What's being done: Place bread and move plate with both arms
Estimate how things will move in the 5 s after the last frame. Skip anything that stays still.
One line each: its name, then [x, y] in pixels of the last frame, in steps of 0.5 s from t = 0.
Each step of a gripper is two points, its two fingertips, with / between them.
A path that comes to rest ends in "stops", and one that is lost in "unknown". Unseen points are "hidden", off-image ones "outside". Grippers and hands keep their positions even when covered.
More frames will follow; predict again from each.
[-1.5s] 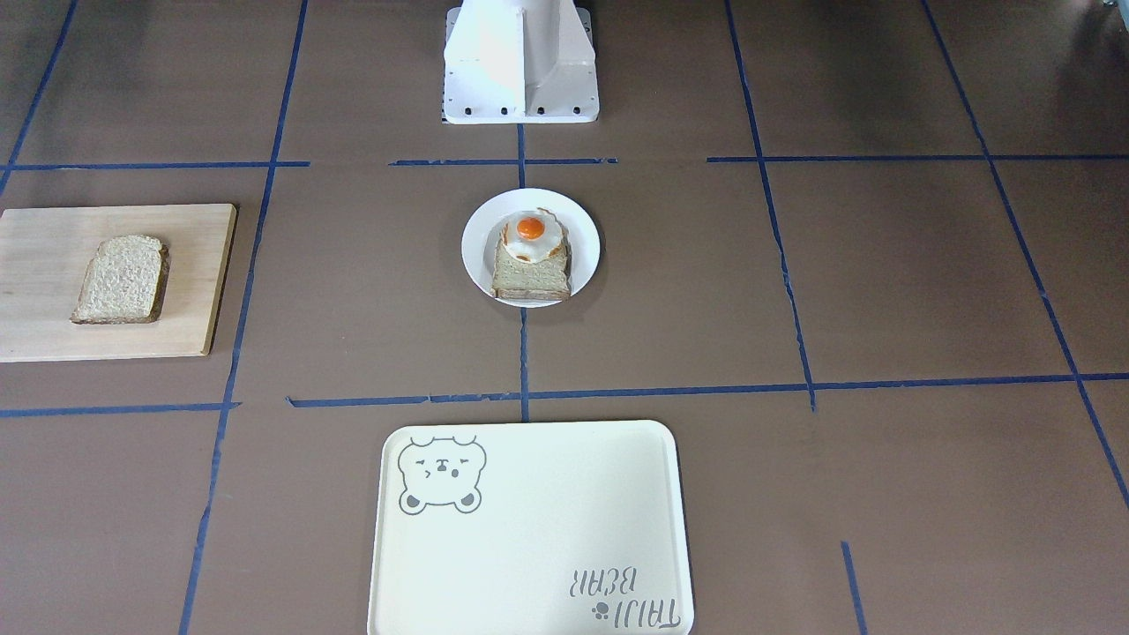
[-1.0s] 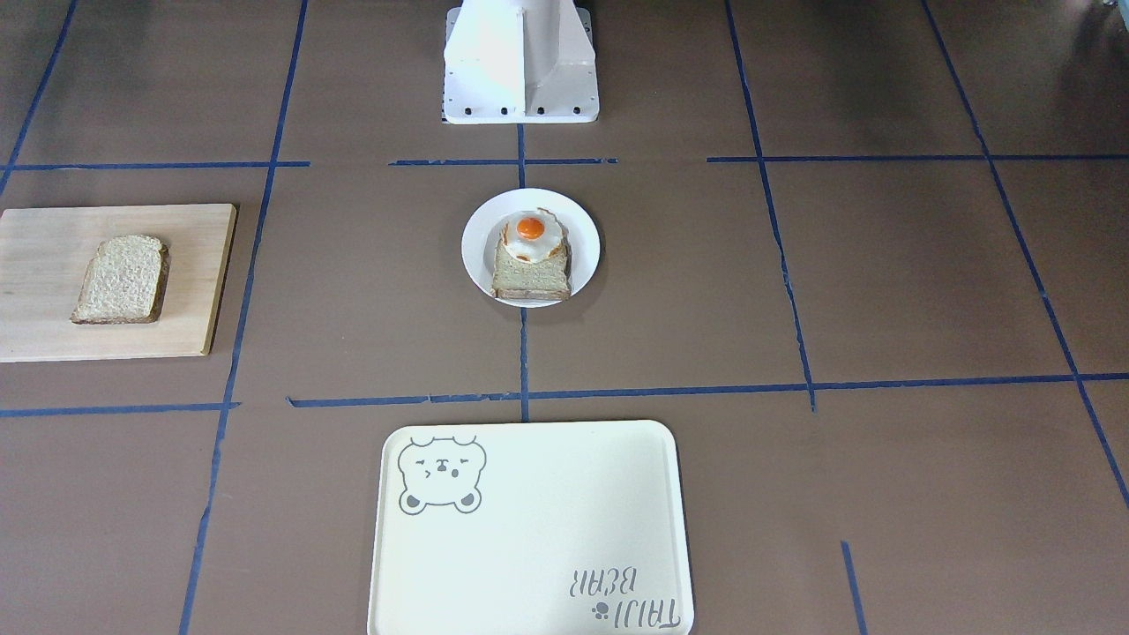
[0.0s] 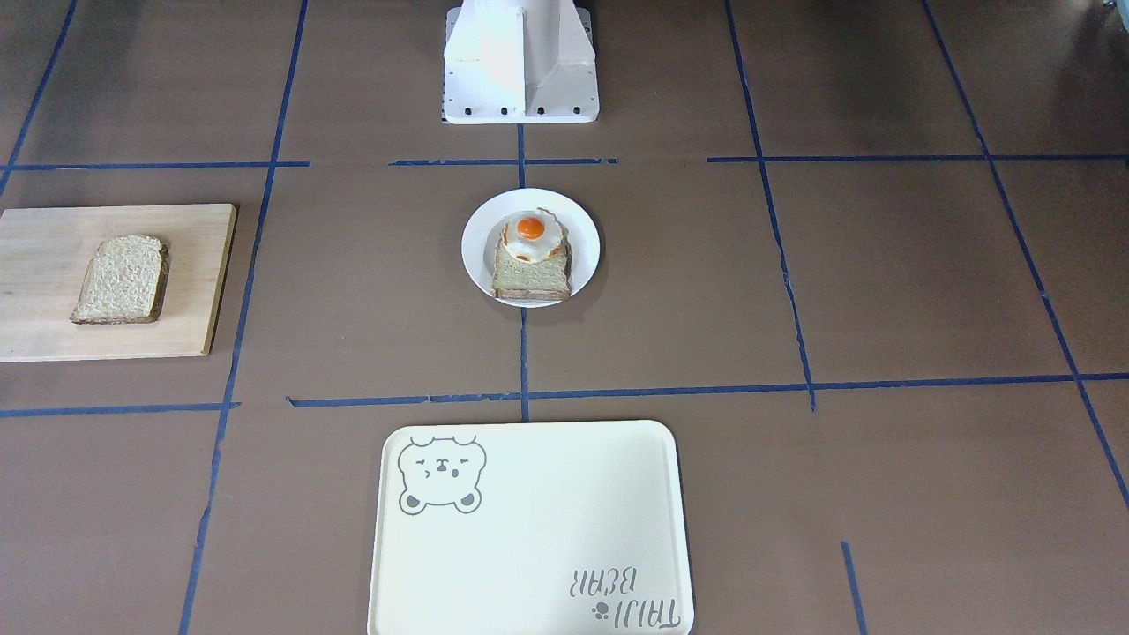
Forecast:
plain bread slice: [122, 279] [122, 279] [122, 279] [122, 279] [122, 279] [130, 278] [143, 273] [165, 264] [199, 260] [269, 260] [377, 255]
robot's right gripper: outside [71, 254]/[15, 263] [110, 257]/[58, 266] [118, 257]/[72, 265] [126, 255]/[83, 264] [119, 260]/[105, 263] [113, 260]/[112, 261] [129, 245]/[128, 245] [158, 230]/[157, 230] [229, 230]/[228, 230] [361, 223]/[360, 223]

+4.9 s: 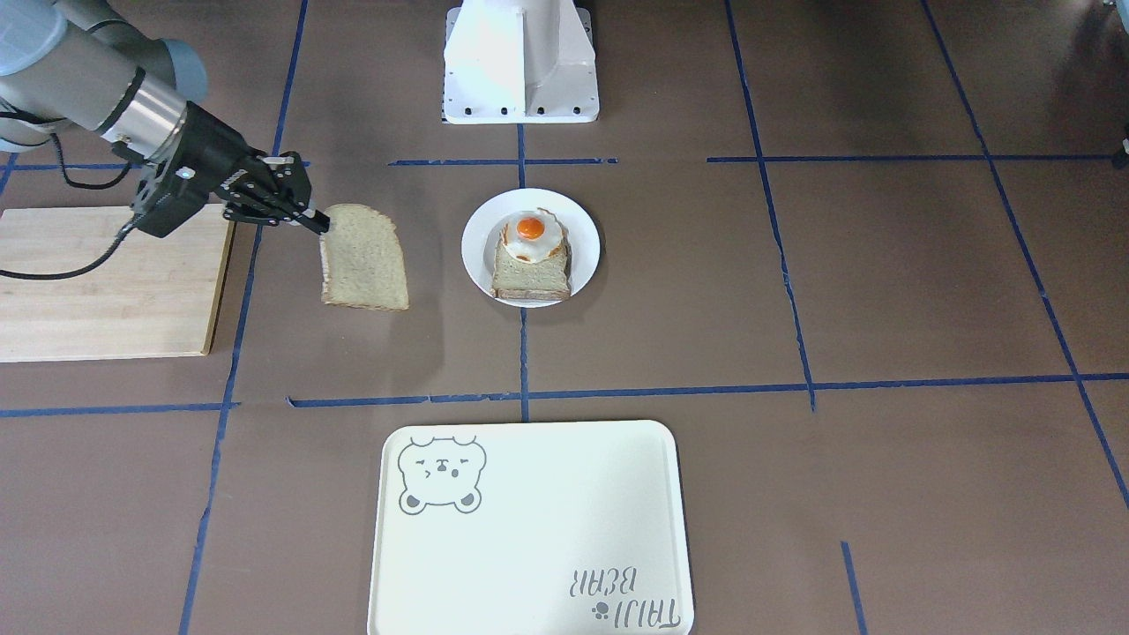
plain bread slice: [363, 258] [435, 246] [506, 235] [538, 231] [528, 235] stops
robot's left gripper: outside/[1117, 162] outside/[1117, 163] outside/[1117, 162] outside/[1117, 163] outside/[1117, 163] outside/[1119, 165] outside outside [1115, 236]/[1050, 213] [934, 244]/[885, 228] [755, 244]/[715, 232]
robot's right gripper: [330, 225]/[330, 225] [472, 203]/[471, 204] [523, 191]/[523, 192] [507, 207]/[506, 207] [501, 209]/[499, 209] [522, 206]/[486, 217] [434, 257]/[370, 262] [166, 291]/[88, 312] outside outside outside

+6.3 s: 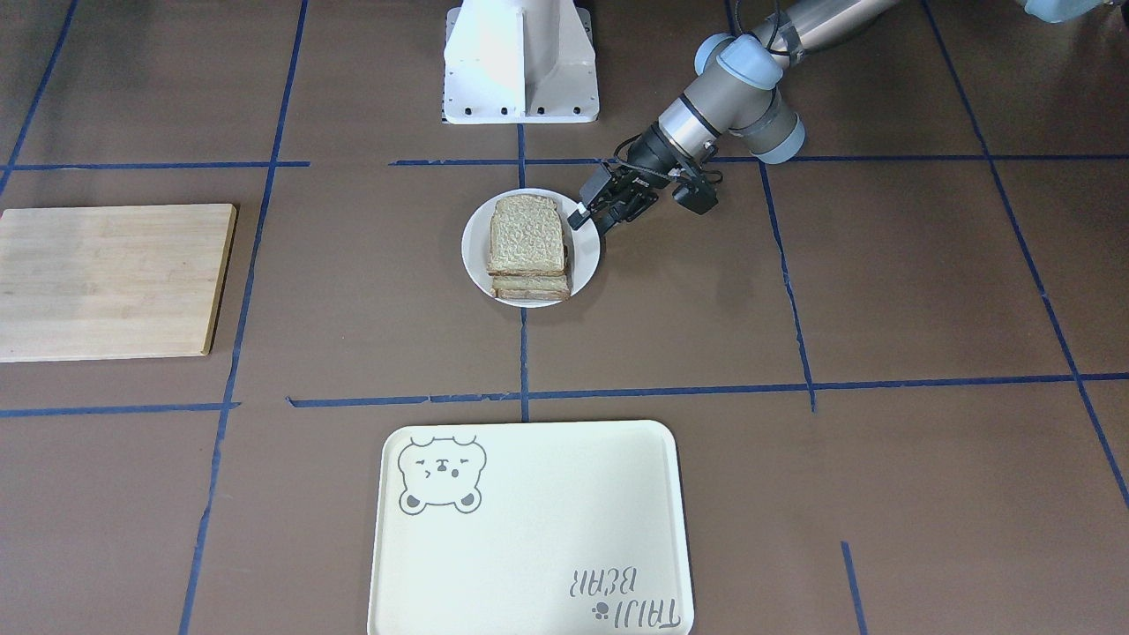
plain bread slice: [526, 236] [524, 238] [523, 240] [517, 233] [511, 235] [523, 375] [536, 515] [532, 539] [524, 541] stops
white round plate: [531, 247] [529, 248] [526, 249] [521, 242] [516, 243] [531, 372] [546, 501] [545, 525] [540, 529] stops
bread slice with egg topping: [531, 259] [529, 261] [528, 262] [522, 257] [517, 261] [536, 400] [556, 538] [556, 561] stops
robot's left gripper: [596, 233]/[572, 226] [586, 240]/[572, 236] [579, 240]/[576, 239] [571, 226]/[569, 225] [568, 232]/[566, 231] [593, 338]/[592, 338] [591, 465]/[591, 466] [573, 488]/[571, 490] [582, 464]/[567, 479] [649, 409]/[624, 417] [750, 356]/[698, 356]

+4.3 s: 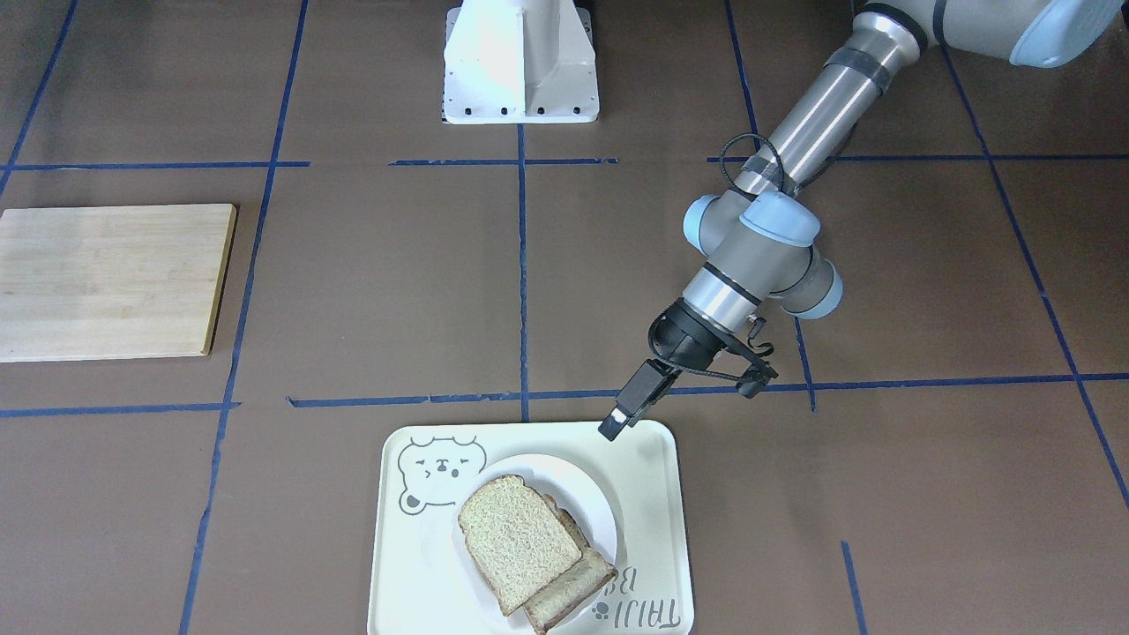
robot's left gripper: [623, 424]/[603, 435] [714, 371]/[671, 372] [848, 331]/[779, 328] [1044, 293]/[960, 280] outside/[1094, 198] outside stops

